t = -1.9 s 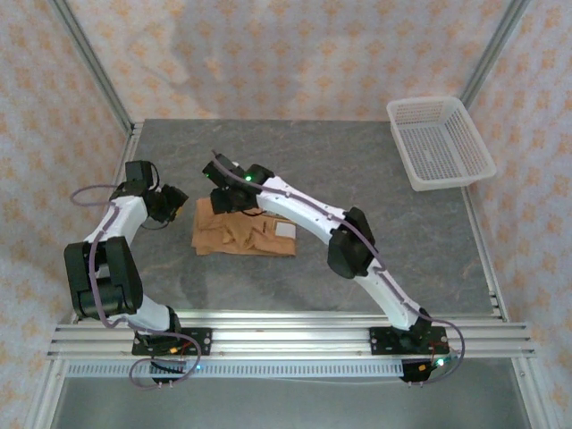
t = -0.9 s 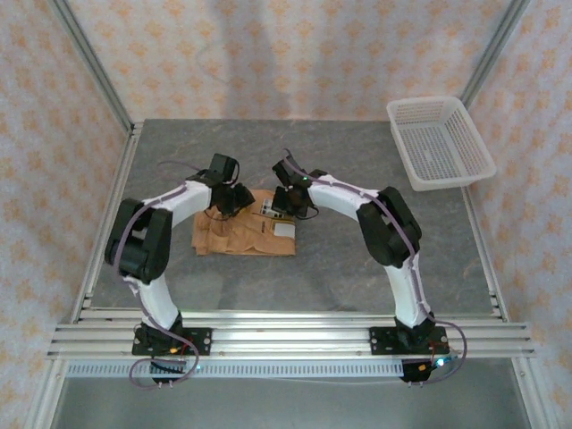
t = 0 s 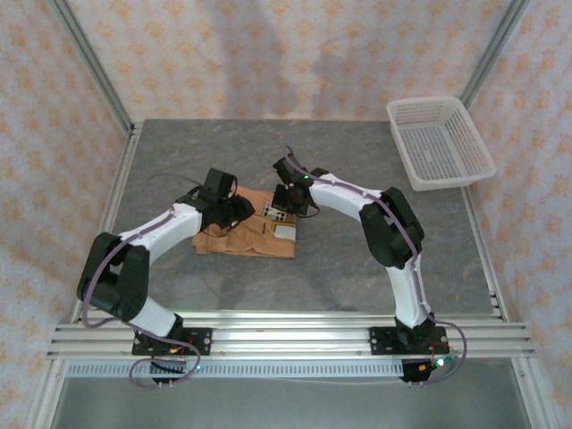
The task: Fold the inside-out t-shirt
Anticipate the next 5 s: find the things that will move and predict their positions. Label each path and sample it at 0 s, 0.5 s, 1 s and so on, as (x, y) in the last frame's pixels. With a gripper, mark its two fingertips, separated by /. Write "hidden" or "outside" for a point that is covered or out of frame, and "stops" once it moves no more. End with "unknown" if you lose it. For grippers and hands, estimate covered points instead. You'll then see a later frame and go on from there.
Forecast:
orange-brown t-shirt: (245, 223) (245, 222) (251, 223) (271, 226) (282, 232) stops
robot's left gripper: (244, 216)/(251, 211) (214, 231)/(219, 226) (201, 232)/(206, 227) (215, 221)/(221, 216) (257, 192)/(265, 188) (228, 183)/(241, 174) (232, 200)/(245, 191) (235, 201)/(246, 194) (243, 209)/(256, 202) (249, 209)/(259, 206) (257, 205)/(258, 205)
robot's right gripper: (281, 208)/(282, 208) (293, 218)/(293, 219) (293, 215)/(295, 216) (291, 219)/(292, 219) (304, 251)/(307, 251) (312, 200)/(329, 204) (305, 205)/(323, 208) (294, 204)/(310, 206) (298, 206)/(308, 207) (298, 204)/(307, 206) (299, 202)/(301, 202)

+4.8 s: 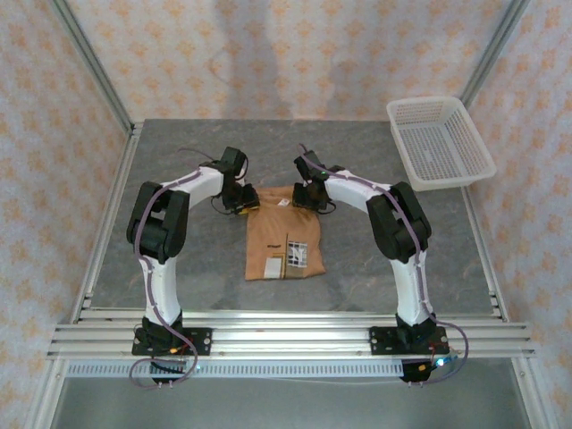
orange-brown t-shirt: (284, 233) (282, 220) (285, 173) (285, 182) (282, 215) (284, 210) (285, 205) (287, 203) (289, 202) (287, 199) (255, 189)
robot's left gripper: (250, 210)/(257, 207) (266, 197)/(267, 197) (268, 123)/(268, 123) (259, 205)/(259, 205) (257, 203)/(258, 203) (255, 199)/(256, 199) (249, 182)/(258, 179) (264, 213)/(270, 209) (249, 198)/(259, 194) (281, 201)/(293, 198) (291, 201)/(301, 198)
robot's right gripper: (298, 204)/(305, 205) (300, 201)/(301, 201) (300, 126)/(301, 126) (306, 209)/(307, 209) (300, 203)/(301, 203) (307, 198)/(307, 198) (308, 183)/(317, 187) (307, 208)/(308, 209) (306, 194)/(312, 197) (301, 177)/(311, 183) (340, 182)/(352, 190)

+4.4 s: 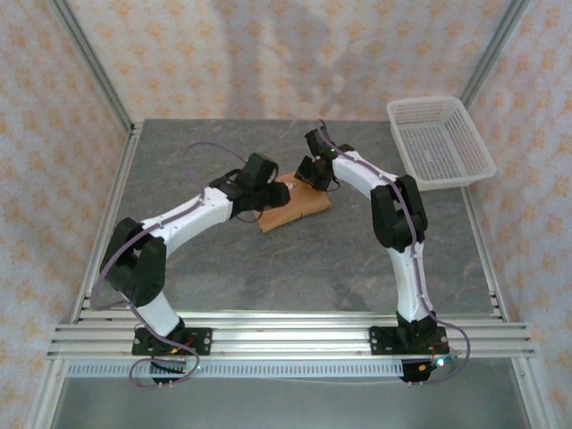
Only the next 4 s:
orange-brown t-shirt: (291, 200) (259, 190) (227, 180) (213, 176) stops
robot's left gripper: (273, 198)/(284, 195) (294, 200)/(305, 197) (237, 183)/(250, 181) (210, 172)/(226, 173) (194, 185)/(227, 184) (173, 209)/(205, 209) (170, 202)/(202, 199) stops
robot's right gripper: (300, 179)/(308, 184) (340, 178)/(351, 186) (338, 186)/(350, 193) (336, 179)/(348, 186) (378, 168)/(413, 176) (398, 205)/(429, 215) (394, 197)/(424, 207) stops

